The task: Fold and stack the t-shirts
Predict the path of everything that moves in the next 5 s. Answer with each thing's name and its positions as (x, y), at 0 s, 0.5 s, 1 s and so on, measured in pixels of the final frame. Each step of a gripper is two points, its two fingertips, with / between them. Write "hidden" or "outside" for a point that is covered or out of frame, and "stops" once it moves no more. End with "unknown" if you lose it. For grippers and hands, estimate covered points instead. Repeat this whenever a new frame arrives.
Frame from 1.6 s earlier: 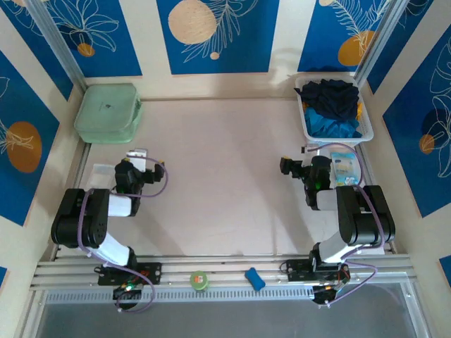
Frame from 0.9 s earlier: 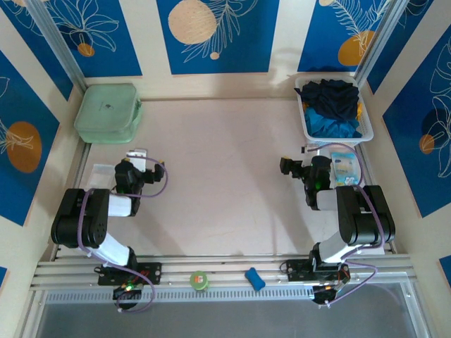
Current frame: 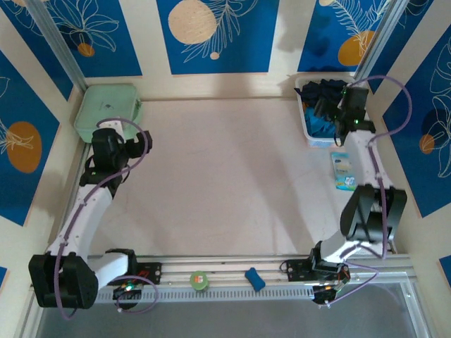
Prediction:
navy t-shirt: (330, 99) (329, 97) (328, 96) (312, 87) (285, 102) (264, 135) (249, 163) (251, 165) (247, 167) (222, 169) (199, 170)
bright blue t-shirt: (331, 122) (331, 121) (331, 121) (323, 123) (308, 147) (306, 153) (309, 149) stops
robot's left gripper: (119, 140)/(145, 134) (126, 152)/(151, 146) (127, 153)/(153, 148) (119, 146)/(146, 141) (116, 150)/(144, 145) (131, 151)/(157, 147) (184, 156)/(207, 165) (219, 170)/(239, 183) (239, 177)/(241, 179) (194, 160)/(196, 161) (176, 163)/(179, 164)
robot's right gripper: (324, 109)/(349, 117) (322, 107)/(342, 114) (329, 102)/(330, 102) (323, 63)/(324, 63) (300, 38)/(301, 38) (258, 97)/(259, 97) (234, 156)/(235, 156) (266, 158)/(285, 161) (305, 170)/(322, 180) (284, 176)/(302, 184) (272, 191)/(279, 193)

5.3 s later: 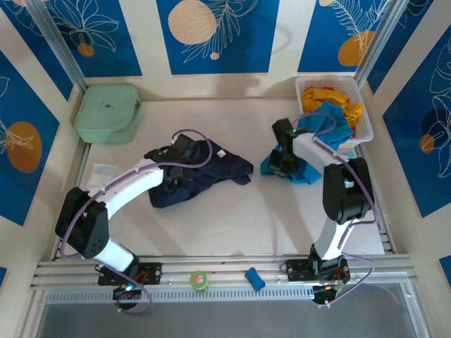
navy t-shirt: (197, 171) (200, 176) (203, 181) (209, 188) (209, 189) (209, 189) (209, 188) (206, 180) (203, 174) (203, 174) (211, 177)
bright blue t-shirt: (312, 144) (321, 126) (325, 113) stops
robot's left gripper: (178, 168)/(180, 168) (188, 176)/(190, 176) (196, 181)/(198, 181) (201, 183)/(217, 189) (169, 178)/(193, 180) (162, 199)/(179, 195) (179, 178)/(179, 178) (178, 139)/(178, 139) (188, 136)/(189, 136) (201, 135)/(202, 135) (261, 173)/(261, 173)
robot's right gripper: (281, 172)/(281, 172) (343, 78)/(344, 78) (334, 82)/(339, 84) (303, 110)/(324, 113) (233, 159)/(248, 156) (201, 152)/(216, 146) (223, 167)/(239, 163) (241, 175)/(252, 177) (218, 168)/(223, 169) (190, 140)/(194, 143) (244, 130)/(259, 138)

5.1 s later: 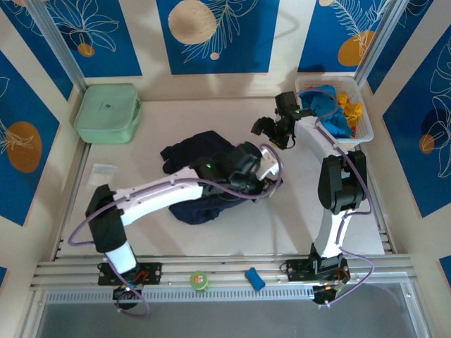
navy t-shirt: (214, 178) (223, 188) (224, 189) (226, 186) (229, 182) (228, 181) (226, 182) (224, 182) (224, 182) (222, 179) (220, 172)
robot's left gripper: (273, 189)/(273, 189) (262, 186)/(280, 206) (177, 193)/(200, 194) (179, 202)/(195, 201) (182, 196)/(183, 195) (144, 179)/(145, 179) (134, 208)/(155, 199) (160, 179)/(181, 176) (177, 173)/(192, 172) (176, 166)/(177, 166) (148, 137)/(148, 137)
robot's right gripper: (255, 134)/(272, 143) (250, 153)/(267, 160) (229, 164)/(247, 165) (240, 163)/(251, 162) (256, 160)/(256, 160) (284, 156)/(284, 156) (283, 162)/(292, 163) (251, 135)/(266, 134) (249, 142)/(262, 140) (264, 143)/(264, 143) (283, 135)/(283, 135)

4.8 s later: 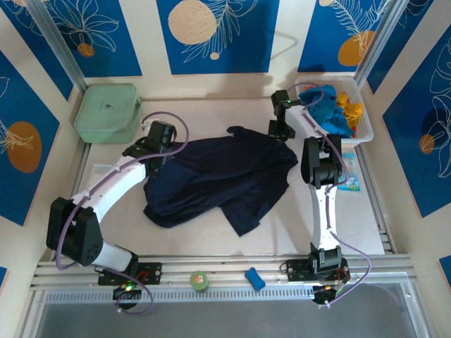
navy t-shirt: (221, 177) (219, 166) (215, 160) (215, 159) (215, 159) (215, 159) (217, 161) (219, 165) stops
robot's left gripper: (155, 146)/(156, 146) (149, 118)/(149, 118) (136, 117)/(162, 114) (135, 164)/(161, 159) (144, 170)/(169, 164) (146, 171)/(170, 165) (146, 171)/(171, 166) (145, 173)/(169, 169) (137, 179)/(159, 176) (138, 189)/(154, 186) (149, 188)/(151, 188)
robot's right gripper: (280, 139)/(280, 139) (282, 123)/(282, 123) (275, 142)/(290, 145) (245, 194)/(258, 193) (238, 202)/(249, 201) (241, 201)/(241, 201) (253, 201)/(253, 201) (264, 223)/(264, 223) (269, 215)/(269, 215) (274, 207)/(274, 207) (275, 207)/(275, 207)

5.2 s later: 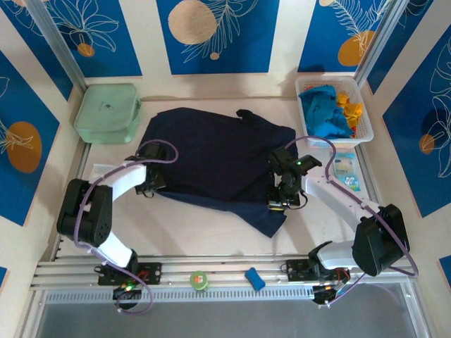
navy t-shirt: (219, 165) (214, 164) (210, 171) (211, 173) (211, 173) (211, 171) (212, 168) (213, 156) stops
robot's left gripper: (148, 187)/(149, 186) (121, 186)/(133, 184) (120, 197)/(143, 193) (128, 191)/(151, 187) (131, 189)/(153, 185) (138, 192)/(159, 189) (140, 189)/(161, 187) (144, 179)/(164, 179) (139, 171)/(162, 170) (137, 174)/(161, 173) (137, 177)/(160, 176)
robot's right gripper: (275, 207)/(275, 207) (274, 204)/(275, 204) (274, 205)/(274, 205) (240, 236)/(240, 236) (223, 227)/(226, 226) (264, 196)/(264, 196) (272, 177)/(272, 177) (277, 165)/(282, 166) (266, 192)/(279, 198) (259, 188)/(266, 193) (256, 193)/(257, 193)

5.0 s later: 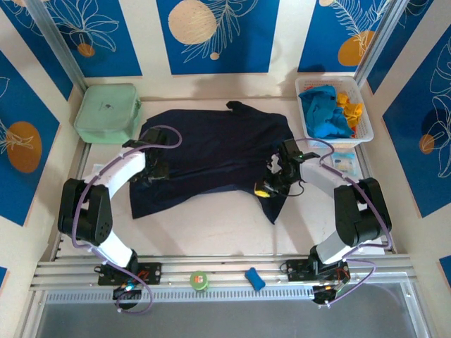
navy t-shirt: (213, 155) (213, 155) (213, 155) (213, 155) (214, 158) (216, 164) (218, 168) stops
robot's right gripper: (256, 192)/(258, 193) (260, 190)/(274, 197) (259, 196)/(270, 202) (259, 194)/(262, 196) (252, 208)/(252, 208) (250, 229)/(250, 229) (238, 245)/(247, 238) (251, 220)/(264, 220) (251, 221)/(260, 222) (252, 220)/(259, 221) (251, 221)/(251, 221)

